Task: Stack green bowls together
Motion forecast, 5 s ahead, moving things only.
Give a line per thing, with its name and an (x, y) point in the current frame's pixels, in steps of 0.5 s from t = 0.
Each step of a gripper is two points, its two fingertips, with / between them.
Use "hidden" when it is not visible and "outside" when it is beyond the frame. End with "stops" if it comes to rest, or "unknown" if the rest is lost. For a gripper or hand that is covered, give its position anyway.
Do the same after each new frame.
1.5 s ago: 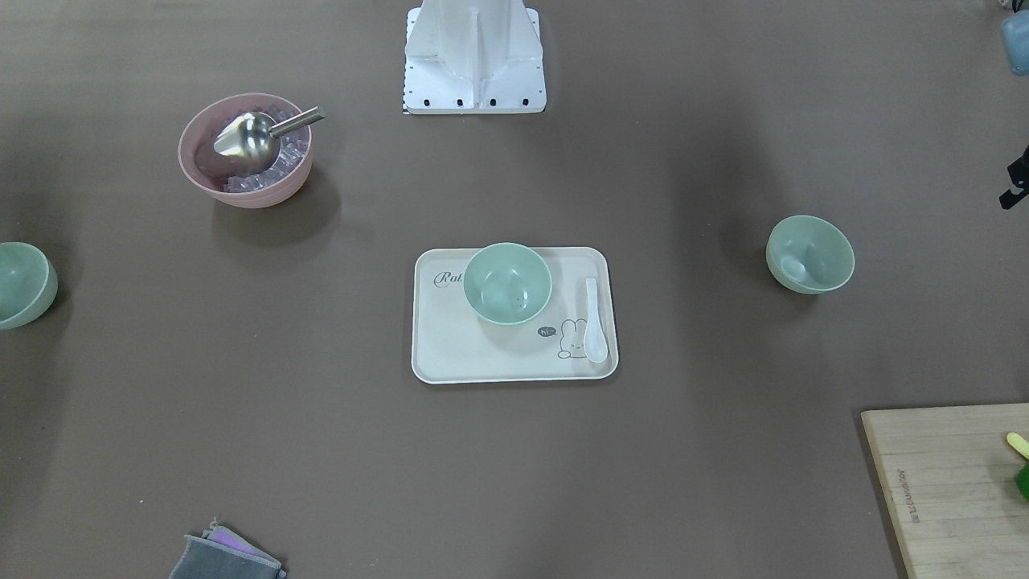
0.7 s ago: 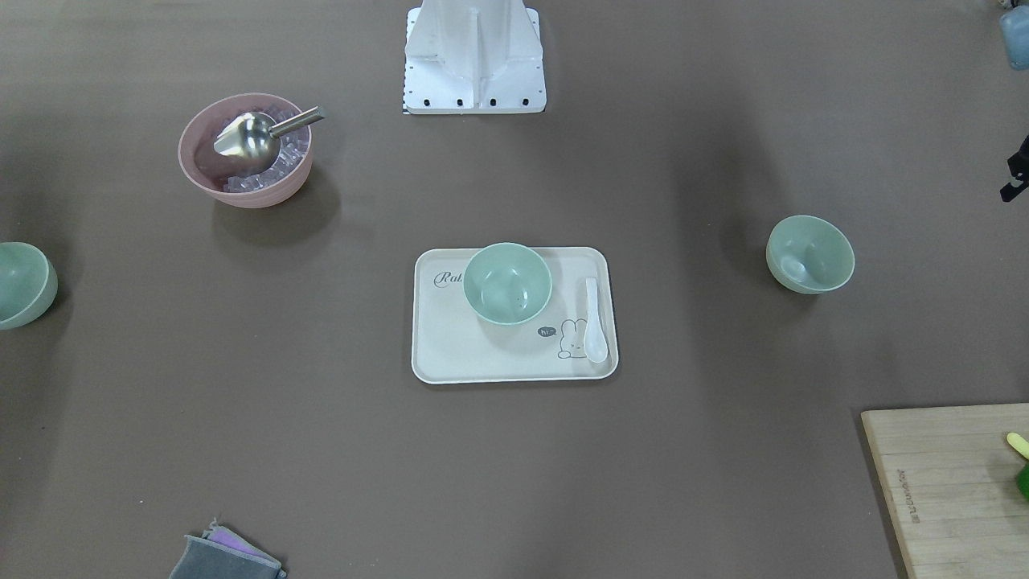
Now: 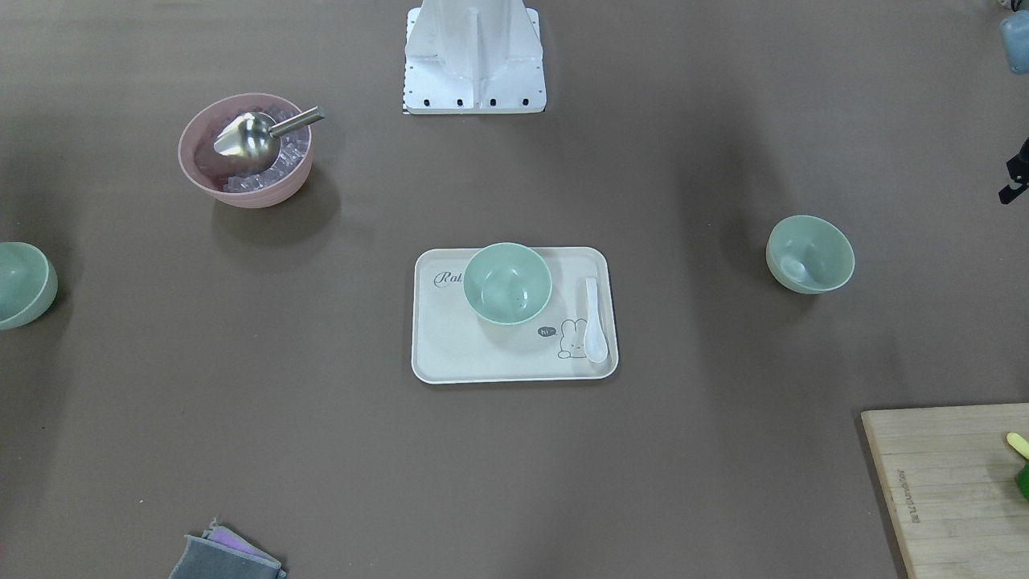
green bowl: (810, 254) (810, 254) (810, 254) (810, 254) (805, 253) (791, 250) (738, 263) (667, 267) (594, 259) (522, 251) (506, 270)
robot's left gripper: outside/(1004, 201) outside/(997, 207) (978, 234)/(920, 225) (901, 250)/(852, 242) (867, 256)/(835, 250) (838, 254)/(835, 253) (780, 267)/(777, 267) (690, 275)/(688, 275) (597, 257)/(595, 257) (554, 248)/(552, 248) (543, 261)/(539, 261)

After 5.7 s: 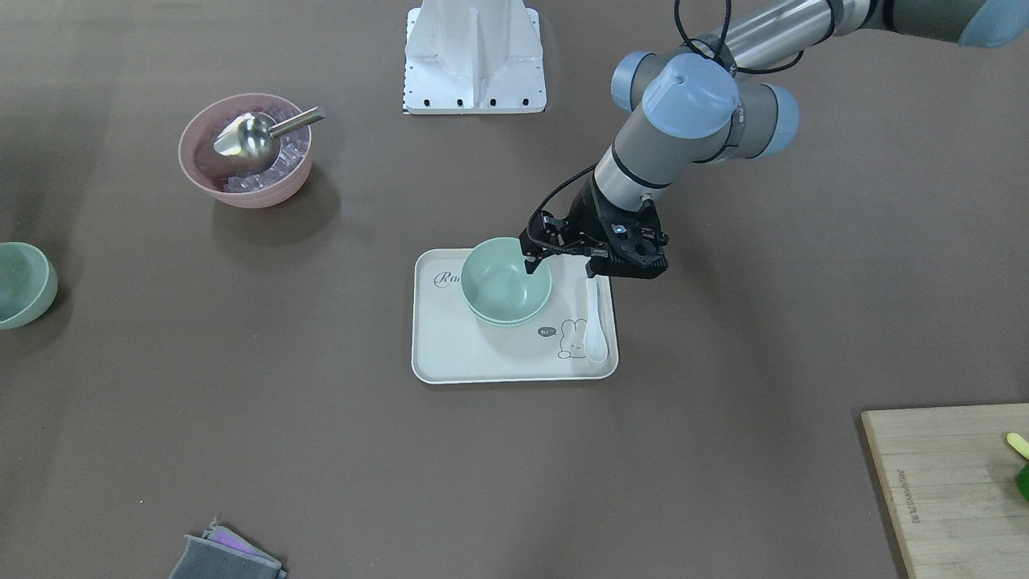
green bowl: (15, 285) (139, 274) (263, 264) (387, 253) (451, 265) (510, 278) stops
robot's left gripper: (586, 272)/(531, 267) (628, 278)/(572, 274) (730, 260)/(678, 250) (842, 250)/(790, 238) (907, 248)/(853, 236) (911, 248)/(858, 236) (928, 249)/(873, 240) (1011, 239)/(950, 229) outside/(984, 201) stops
robot's right gripper: outside outside (90, 301)/(87, 301) (333, 257)/(330, 257) (450, 262)/(448, 262) (478, 263)/(456, 266) (376, 291)/(314, 297) (110, 325)/(39, 337) outside outside outside

